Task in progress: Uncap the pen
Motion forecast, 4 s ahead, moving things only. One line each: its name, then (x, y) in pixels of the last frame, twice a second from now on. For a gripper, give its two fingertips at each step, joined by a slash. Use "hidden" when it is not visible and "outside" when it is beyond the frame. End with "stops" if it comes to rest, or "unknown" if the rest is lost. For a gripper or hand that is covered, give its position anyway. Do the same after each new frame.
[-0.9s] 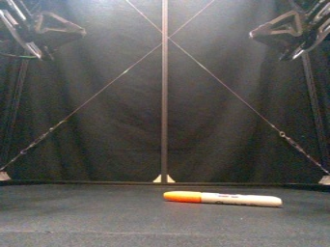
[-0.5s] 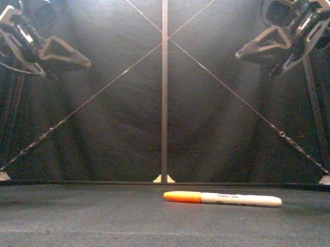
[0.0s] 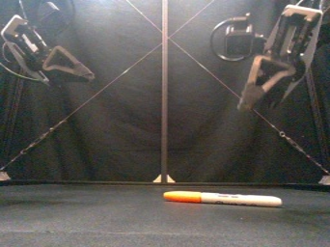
white marker with orange cap: (223, 199) (223, 199) (223, 199) (222, 196) (217, 182) (204, 164) (178, 139) (152, 113) (137, 98)
robot's left gripper: (94, 72)/(94, 72) (94, 72)/(94, 72) (93, 76)/(92, 75) (95, 81)/(89, 71) (95, 81)/(89, 71) (97, 84)/(92, 70) (101, 84)/(96, 62) (116, 91)/(115, 70) (126, 99)/(127, 83)
robot's right gripper: (241, 101)/(240, 101) (247, 153)/(238, 173) (226, 174)/(225, 186) (224, 191)/(223, 199) (225, 200)/(225, 204) (187, 134)/(186, 139) (148, 109)/(149, 113) (137, 94)/(138, 99) (135, 93)/(137, 98)

